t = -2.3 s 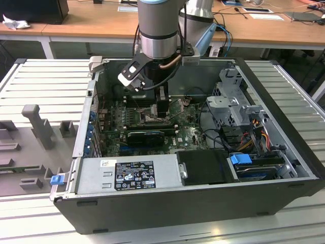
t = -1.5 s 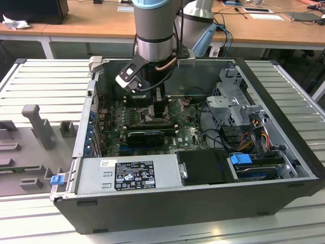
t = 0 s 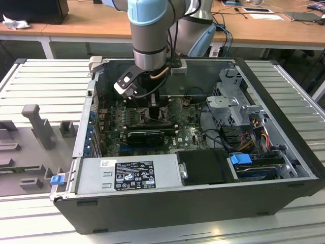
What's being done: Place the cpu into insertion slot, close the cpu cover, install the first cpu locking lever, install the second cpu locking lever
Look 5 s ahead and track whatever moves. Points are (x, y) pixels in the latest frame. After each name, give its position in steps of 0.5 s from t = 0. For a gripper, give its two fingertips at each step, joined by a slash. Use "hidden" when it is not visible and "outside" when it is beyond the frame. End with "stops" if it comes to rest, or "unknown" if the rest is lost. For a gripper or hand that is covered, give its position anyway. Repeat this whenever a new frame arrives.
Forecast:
gripper: (154, 121)/(154, 111) (154, 122)/(154, 111) (154, 122)/(154, 112) (154, 122)/(154, 110) (154, 120)/(154, 111) (154, 116)/(154, 112) (154, 113)/(154, 113) (154, 111)/(154, 111) (157, 111)/(157, 110) (159, 111)/(159, 110) (159, 110)/(159, 109)

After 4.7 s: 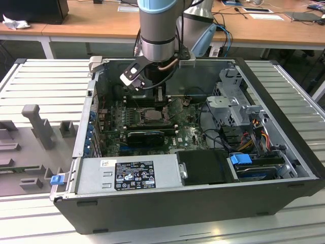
gripper: (159, 110)/(159, 110) (159, 109)/(159, 109) (159, 108)/(159, 107) (159, 107)/(159, 107) (159, 106)/(159, 106) (160, 105)/(160, 105) (160, 104)/(160, 104) (161, 103)/(161, 103) (162, 102)/(162, 102) (162, 100)/(162, 100) (164, 99)/(164, 99)

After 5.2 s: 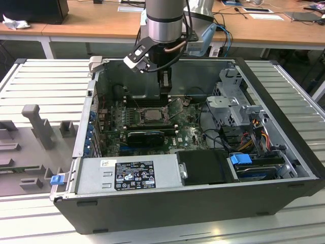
gripper: (164, 99)/(164, 99) (166, 97)/(166, 97) (168, 96)/(168, 95) (170, 94)/(170, 94) (172, 93)/(172, 93) (175, 93)/(175, 93) (178, 93)/(178, 92) (180, 93)/(180, 92) (183, 93)/(183, 92) (186, 93)/(186, 93) (190, 95)/(190, 95)

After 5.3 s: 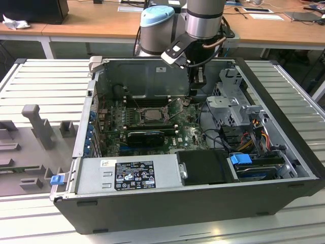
gripper: (192, 96)/(192, 96) (191, 99)/(191, 99) (191, 103)/(191, 103) (190, 106)/(190, 105) (188, 106)/(188, 105) (185, 106)/(185, 106) (182, 106)/(182, 106) (181, 106)/(181, 106) (179, 106)/(179, 106) stops

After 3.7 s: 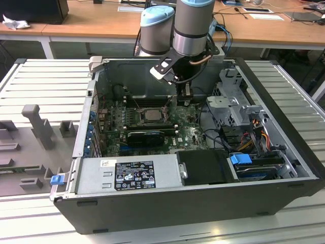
gripper: (180, 106)/(180, 106) (178, 106)/(178, 106) (178, 106)/(178, 106) (178, 106)/(178, 106) (177, 106)/(177, 106) (176, 106)/(176, 106) (175, 106)/(175, 106) stops

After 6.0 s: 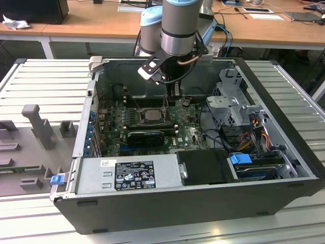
metal CPU socket cover: (165, 106) (157, 112) (153, 115) stops
gripper: (171, 106)/(171, 106) (170, 106)/(170, 106) (168, 106)/(168, 106) (166, 106)/(166, 106) (162, 108)/(162, 108) (159, 110)/(159, 110) (156, 110)/(156, 110) (154, 110)/(154, 110) (153, 109)/(153, 109) stops

